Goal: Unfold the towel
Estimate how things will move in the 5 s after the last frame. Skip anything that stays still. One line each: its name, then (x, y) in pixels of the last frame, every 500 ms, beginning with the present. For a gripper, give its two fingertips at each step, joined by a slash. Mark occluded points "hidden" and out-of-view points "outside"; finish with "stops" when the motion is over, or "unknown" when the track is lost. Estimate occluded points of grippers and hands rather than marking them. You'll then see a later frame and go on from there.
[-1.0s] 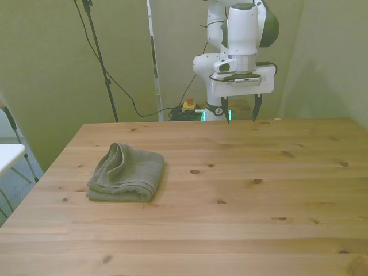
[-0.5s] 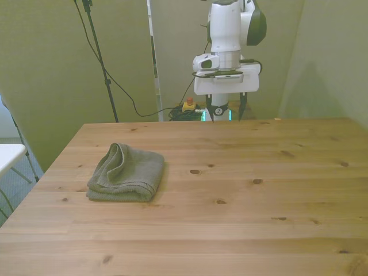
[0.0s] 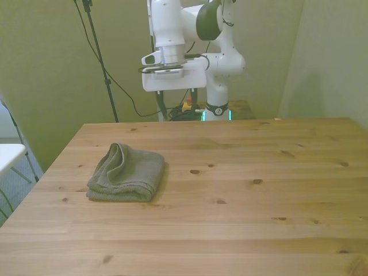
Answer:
gripper: (167, 117)/(191, 116) (137, 122)/(159, 120) (97, 124)/(118, 127) (82, 129)/(103, 136) (100, 136)/(122, 136) (103, 146)/(125, 145) (110, 156)/(133, 155) (111, 157)/(133, 157) (114, 157)/(129, 157) (119, 157)/(123, 157) (122, 154)/(122, 154)

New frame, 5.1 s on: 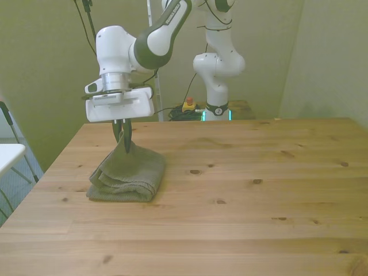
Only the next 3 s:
grey-green towel: (128, 172) (141, 173) (156, 173) (170, 174) (178, 173) stops
gripper: (125, 150)/(125, 150) (164, 148)/(164, 148) (196, 146)/(196, 146) (217, 150)/(217, 150) (220, 149)/(220, 149) (223, 143)/(231, 141) (234, 122)/(252, 117)

